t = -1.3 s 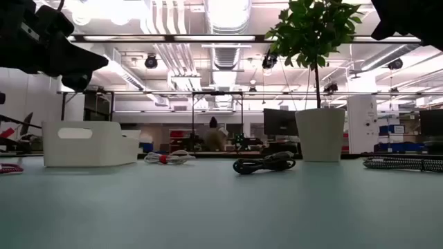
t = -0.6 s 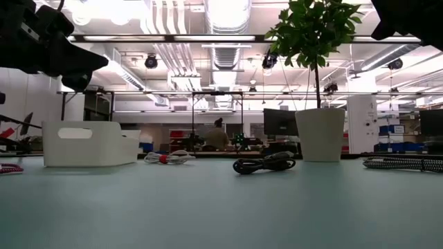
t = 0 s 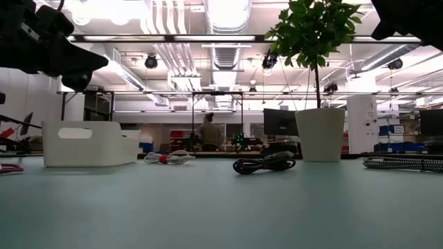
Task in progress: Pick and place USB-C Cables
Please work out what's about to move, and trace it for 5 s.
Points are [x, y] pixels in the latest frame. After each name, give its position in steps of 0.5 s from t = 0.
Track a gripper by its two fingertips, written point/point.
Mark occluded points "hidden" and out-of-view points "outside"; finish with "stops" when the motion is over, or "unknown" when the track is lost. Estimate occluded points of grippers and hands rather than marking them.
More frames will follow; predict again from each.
robot's left gripper: [108, 69]/[107, 68] [108, 69]/[107, 68] [108, 69]/[107, 68] [109, 63]/[108, 63] [119, 64]/[119, 64] [122, 65]/[122, 65] [127, 55]/[127, 55] [151, 19]/[151, 19] [119, 45]/[119, 45] outside outside
robot's right gripper: outside outside outside outside outside [360, 7]/[360, 7] [357, 2]/[357, 2] outside outside outside outside

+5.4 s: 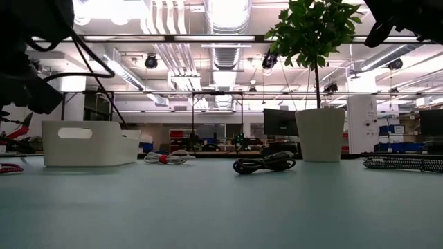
red coiled cable: [8, 169] [8, 169] [10, 164] [18, 141] [26, 118] [57, 96] [104, 75] [123, 72] [105, 92] [101, 106] [100, 114]
robot's left gripper: outside outside outside outside outside [78, 43]/[78, 42] [139, 49]/[139, 49] [126, 72]/[127, 72] [114, 91]/[115, 91] [112, 105]/[113, 105] [110, 116]/[111, 116]
robot's right gripper: outside outside outside [352, 2]/[352, 2] [351, 4]/[351, 4] stops

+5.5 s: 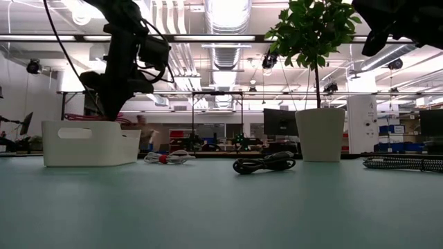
red coiled cable: [99, 120] [98, 126] [97, 132] [97, 137] [96, 142] [96, 146] [96, 147] [96, 147] [96, 147] hidden hidden
robot's left gripper: [109, 119]/[110, 119] [100, 124]/[101, 124] [109, 130]/[110, 130] [109, 132]/[109, 132] [108, 136]/[109, 136] [107, 143]/[108, 143] stops

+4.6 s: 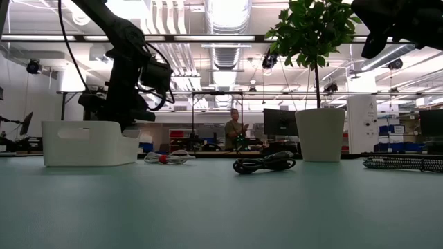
robot's left gripper: [109, 143]/[110, 143] [110, 143]/[111, 143] [110, 143]/[111, 143] [109, 143]/[111, 143] [103, 129]/[109, 130] [128, 81]/[133, 78] [152, 36]/[155, 29] [167, 20]/[168, 11] [174, 16]/[174, 8] stops
robot's right gripper: [347, 13]/[347, 14] [347, 14]/[347, 14] [346, 16]/[346, 16] [345, 19]/[345, 19] [348, 8]/[348, 8] outside [326, 31]/[326, 31] [380, 94]/[380, 94] [410, 131]/[412, 132] [378, 161]/[391, 161] [386, 194]/[393, 190]

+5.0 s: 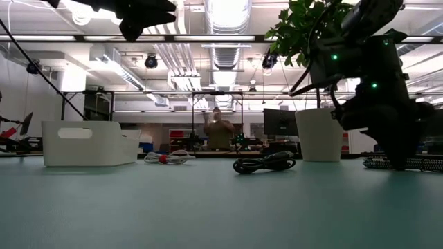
black-and-white braided cable: [406, 164] [392, 145] [337, 94] [278, 64] [230, 43] [219, 30] [208, 17] [208, 21] [170, 61] [105, 80] [94, 75]
robot's left gripper: [175, 18]/[175, 10] [175, 7]/outside [180, 5]/outside [185, 4]/outside [193, 14]/[190, 0] outside [223, 8]/[222, 1] [222, 19]/[222, 17] [180, 66]/[180, 65] [112, 86]/[113, 85] [104, 83]/[105, 82]
robot's right gripper: [386, 194]/[393, 190] [370, 164]/[370, 164] [311, 74]/[312, 75] [257, 45]/[257, 45] outside outside outside outside [238, 40]/[240, 48] [256, 66]/[258, 69] [261, 73]/[262, 75]

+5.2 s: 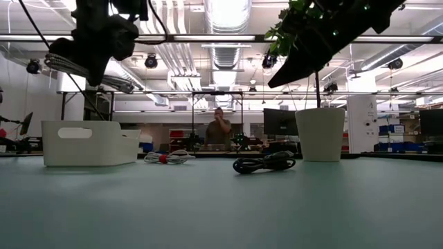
black-and-white braided cable: [90, 73] [80, 81] [82, 91] [87, 102] [91, 109] [96, 115] [101, 118] [99, 119] stops
robot's left gripper: [94, 84]/[95, 84] [82, 91]/[83, 91] [85, 101]/[87, 100] [86, 111]/[87, 111] [90, 116]/[91, 116] [96, 120]/[97, 120] [102, 122]/[103, 122] [99, 128]/[100, 128] [101, 128]/[102, 128] [95, 124]/[96, 125] [99, 126]/[100, 126]
robot's right gripper: [262, 75]/[262, 77] [266, 82]/[266, 83] [266, 83]/[266, 84] [266, 83]/[266, 84] [266, 83]/[266, 84] [268, 87]/[268, 89] stops

